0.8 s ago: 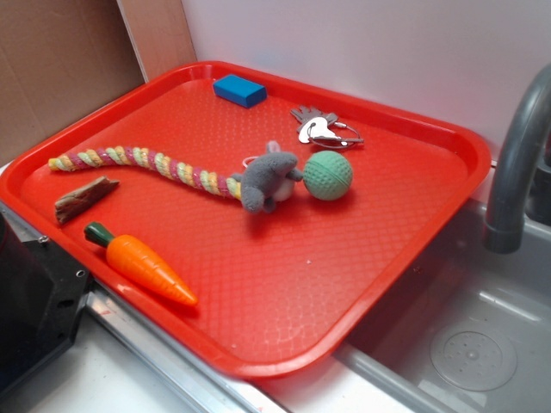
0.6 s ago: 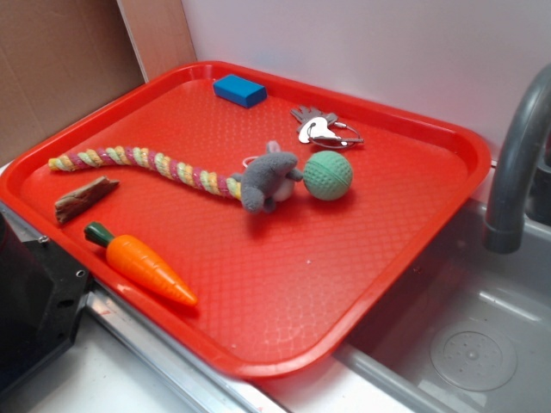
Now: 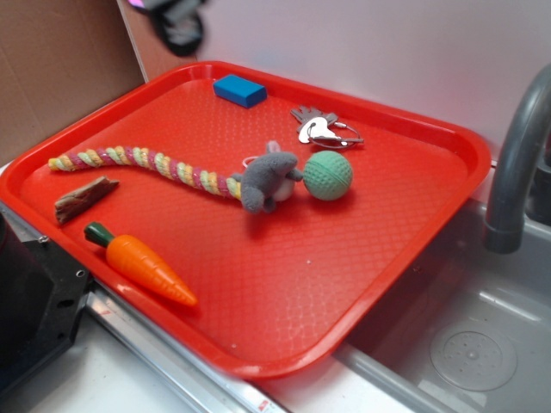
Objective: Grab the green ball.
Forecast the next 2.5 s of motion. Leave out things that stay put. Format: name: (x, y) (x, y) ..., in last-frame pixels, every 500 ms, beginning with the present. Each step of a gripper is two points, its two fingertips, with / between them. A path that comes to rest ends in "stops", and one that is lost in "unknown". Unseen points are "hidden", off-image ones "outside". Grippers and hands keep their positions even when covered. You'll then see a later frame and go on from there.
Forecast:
green dimpled ball: (328, 176) (328, 176) (330, 179) (322, 173) (269, 74) (107, 7)
robot's right gripper: (166, 19)/(196, 50) (297, 100)/(326, 137) (315, 154)/(343, 188) (324, 182)/(345, 212) (257, 79)/(276, 98) (86, 15)/(113, 27)

